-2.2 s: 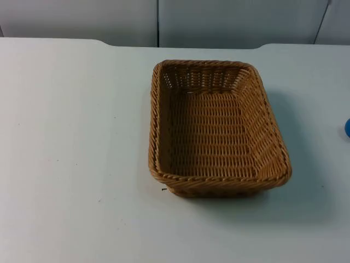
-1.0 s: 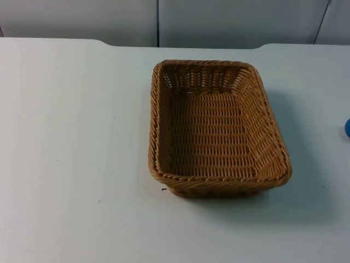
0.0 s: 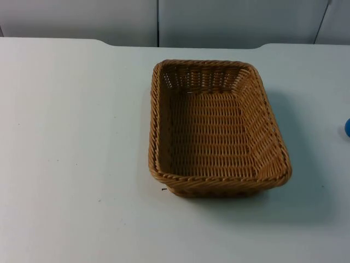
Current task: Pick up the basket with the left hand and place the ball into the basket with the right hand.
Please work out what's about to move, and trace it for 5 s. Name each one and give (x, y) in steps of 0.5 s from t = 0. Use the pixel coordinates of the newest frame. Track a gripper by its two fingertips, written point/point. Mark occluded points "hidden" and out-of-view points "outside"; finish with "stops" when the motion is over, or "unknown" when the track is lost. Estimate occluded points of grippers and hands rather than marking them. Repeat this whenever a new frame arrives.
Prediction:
brown wicker basket: (217, 129) (217, 129) (217, 129) (217, 129) (217, 129) (217, 129) (217, 129) (220, 129) (223, 134) (213, 136) (198, 121)
robot's left gripper: outside outside (75, 24)/(120, 17) (126, 88)/(167, 84) (156, 104)/(196, 100) (166, 128)/(207, 123) (175, 132)/(216, 126) (182, 134)/(212, 128) (196, 128)/(203, 126) (196, 128)/(202, 126) (175, 89)/(180, 86)

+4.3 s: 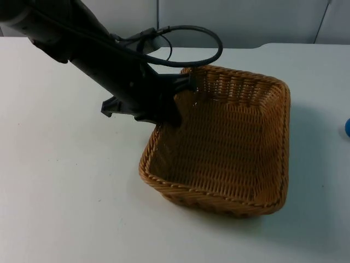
brown wicker basket: (219, 141) (204, 127) (189, 113) (162, 106) (154, 111) (155, 110) (155, 110) (154, 110) stops
robot's left gripper: (197, 129)/(202, 127) (182, 97)/(187, 94) (161, 86)/(167, 83) (126, 102)/(131, 98) (117, 106)/(123, 102) stops

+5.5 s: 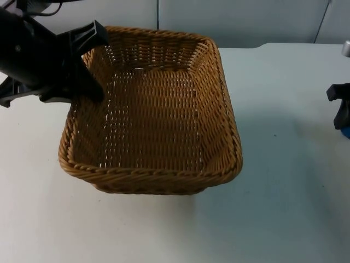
brown wicker basket: (151, 112) (152, 113) (155, 115) (155, 116) (155, 116) (155, 116) (156, 118) (156, 118) (156, 117) (149, 120) (144, 144)
blue ball: (349, 127) hidden hidden hidden (209, 23) (183, 83) (174, 111) (173, 108) (175, 106) (168, 115) (162, 136)
robot's left gripper: (117, 105)/(123, 102) (118, 106)/(123, 102) (119, 108)/(125, 104) (120, 109)/(126, 105) (120, 109)/(126, 105) (120, 109)/(126, 105) (120, 109)/(126, 105) (120, 109)/(126, 105) (120, 109)/(126, 105) (116, 114)/(122, 111) (114, 141)/(120, 138)
robot's right gripper: outside outside outside outside (218, 25)/(241, 20) (192, 92)/(213, 86) (191, 117)/(211, 110) (190, 115)/(211, 108) (184, 87)/(215, 77) outside outside

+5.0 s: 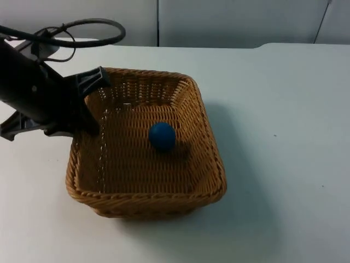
brown wicker basket: (144, 144) (142, 148) (139, 149) stops
blue ball: (162, 136) (144, 142) (142, 142) (142, 142) (145, 142) stops
robot's left gripper: (114, 141)/(120, 138) (112, 155)/(118, 152) (109, 154)/(114, 152) (91, 157)/(122, 145) (77, 62)/(112, 45) outside outside outside outside outside outside

